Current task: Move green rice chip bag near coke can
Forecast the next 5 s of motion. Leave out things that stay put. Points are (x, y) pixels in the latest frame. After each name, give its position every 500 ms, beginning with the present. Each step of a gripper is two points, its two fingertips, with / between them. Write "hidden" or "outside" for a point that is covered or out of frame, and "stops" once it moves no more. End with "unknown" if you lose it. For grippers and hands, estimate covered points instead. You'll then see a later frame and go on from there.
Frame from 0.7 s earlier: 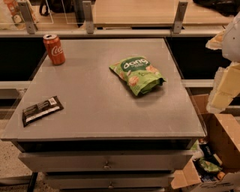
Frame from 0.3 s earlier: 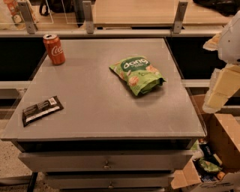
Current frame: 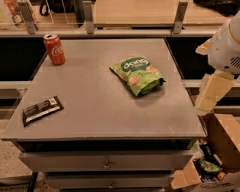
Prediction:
green rice chip bag: (138, 75) (138, 75) (138, 75) (138, 75) (137, 73) (135, 71) (132, 70) (129, 70) (126, 69) (110, 69) (95, 69)
white robot gripper with yellow fingers: (200, 113)/(196, 51) (183, 112)/(181, 56) (170, 109)/(170, 57) (159, 106)/(161, 56) (153, 99)/(155, 59) (150, 90)/(152, 64) (146, 84)/(147, 65) (143, 78)/(143, 65) (140, 73)/(139, 64) (123, 71)/(123, 63) (107, 70)/(108, 62)

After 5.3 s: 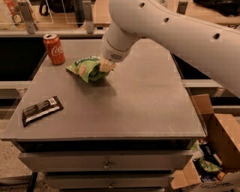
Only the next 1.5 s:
green rice chip bag: (89, 69) (85, 68) (83, 67) (81, 67)
white robot gripper with yellow fingers: (100, 70)/(101, 62) (95, 70)/(97, 61) (93, 69)/(94, 61) (91, 69)/(93, 61)

